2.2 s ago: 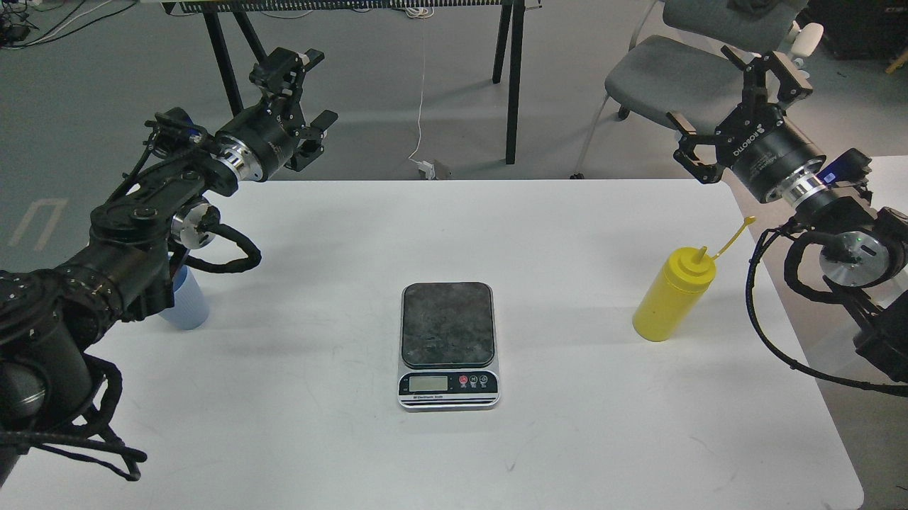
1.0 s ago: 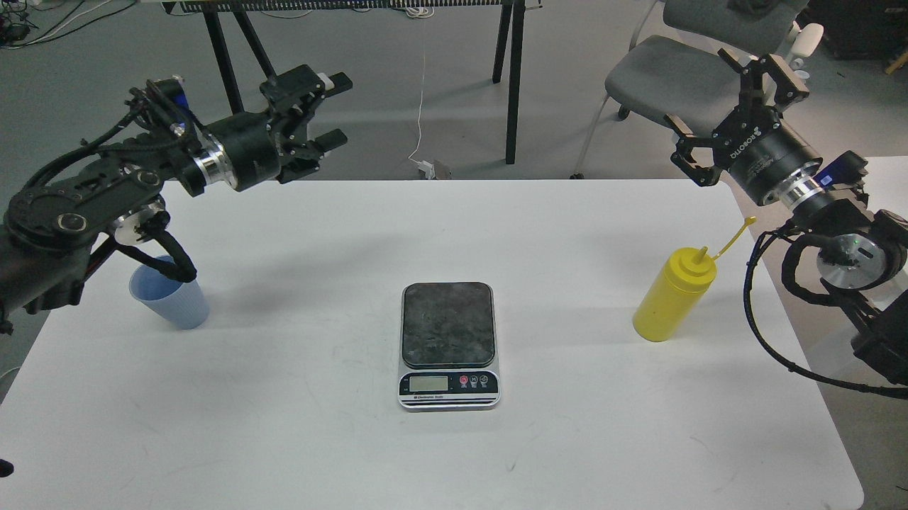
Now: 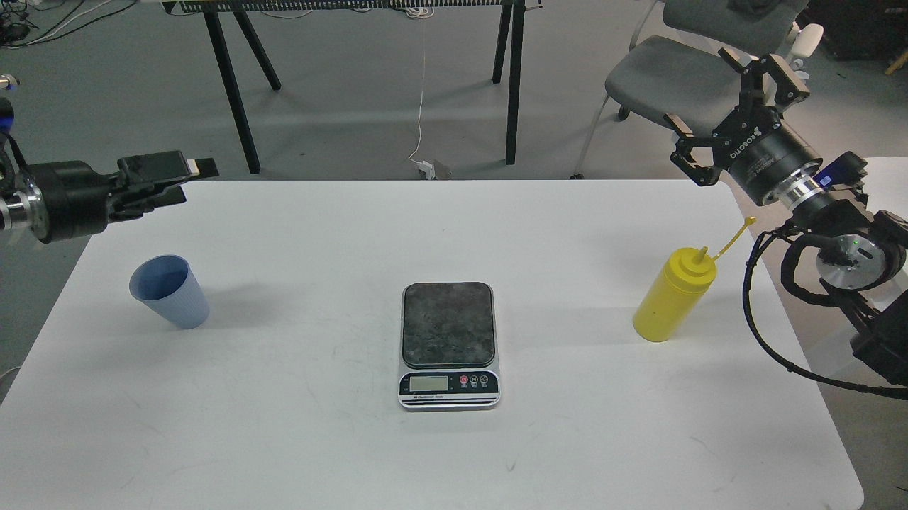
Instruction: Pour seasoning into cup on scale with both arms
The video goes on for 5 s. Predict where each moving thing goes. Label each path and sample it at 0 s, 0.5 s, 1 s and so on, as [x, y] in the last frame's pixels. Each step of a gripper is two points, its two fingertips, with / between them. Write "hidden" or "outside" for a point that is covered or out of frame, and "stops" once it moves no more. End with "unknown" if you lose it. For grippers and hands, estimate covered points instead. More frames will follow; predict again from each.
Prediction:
blue plastic cup: [170, 292] [170, 292] [170, 292] [170, 292] [171, 294] [173, 296] [176, 299] [258, 289] [372, 273] [433, 276] [460, 284]
robot's left gripper: [213, 171]/[182, 193] [187, 230]/[142, 232] [161, 255]/[111, 254] [176, 263]/[127, 264] [166, 276]/[130, 277] [146, 281]/[141, 280] [149, 282]/[147, 282] [183, 253]/[181, 252] [352, 227]/[350, 226] [437, 251]/[434, 248] [467, 261]/[464, 258]
robot's right gripper: [723, 50]/[670, 109] [717, 49]/[665, 109] [709, 51]/[657, 110] [707, 50]/[655, 109] [706, 52]/[654, 111] [703, 53]/[652, 112] [703, 53]/[652, 112] [704, 53]/[652, 112] [711, 48]/[657, 107] stops

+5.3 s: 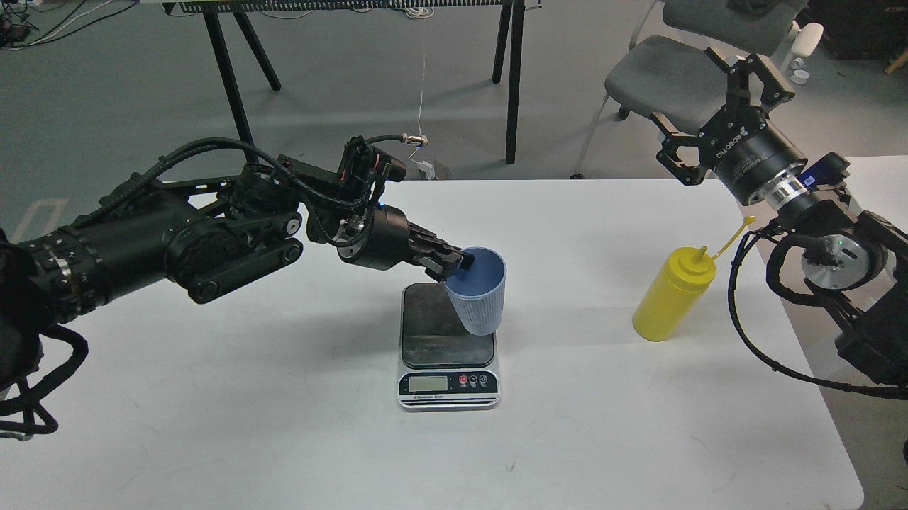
yellow squeeze bottle: [674, 293] [674, 293] [674, 293] [674, 293] [674, 293] [674, 293] [673, 293] [671, 277] [601, 202] [526, 170] [491, 156]
robot's left gripper: [469, 261]/[466, 258] [470, 266]/[455, 253] [455, 232]/[433, 219] outside outside outside outside outside/[292, 1] stops
robot's right gripper: [709, 49]/[656, 108] [708, 50]/[656, 109] [711, 48]/[657, 107] [870, 71]/[791, 116] [867, 276]/[799, 302] [728, 302]/[672, 327] [702, 282]/[646, 304] [675, 256]/[643, 269] [622, 194]/[609, 205] [482, 184]/[487, 191] [460, 170]/[468, 171]

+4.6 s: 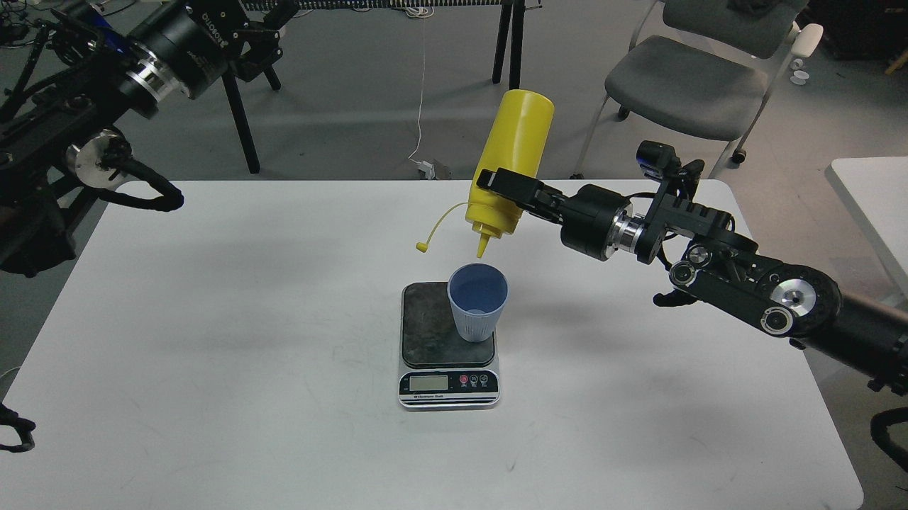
yellow squeeze bottle: [509, 166] [486, 161] [470, 175] [476, 168] [591, 93] [719, 190] [712, 228] [688, 251] [671, 263] [655, 260] [656, 271]
robot's right gripper: [478, 178]/[485, 183] [454, 183]/[463, 182] [447, 196]/[455, 192] [444, 205]/[452, 200] [587, 68]/[581, 81] [721, 169]/[704, 173] [750, 211]/[733, 213] [693, 232]/[676, 233] [682, 237]/[649, 241] [674, 236]/[635, 241] [686, 243]/[628, 251]

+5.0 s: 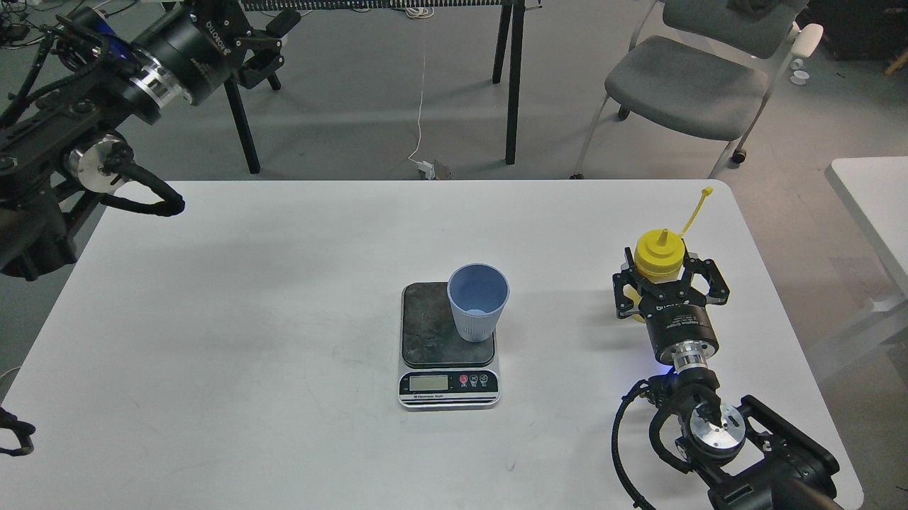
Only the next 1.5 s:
robot's right gripper: [684, 242]/[629, 249] [688, 254]/[626, 262] [718, 290]/[654, 298] [884, 274]/[811, 302]

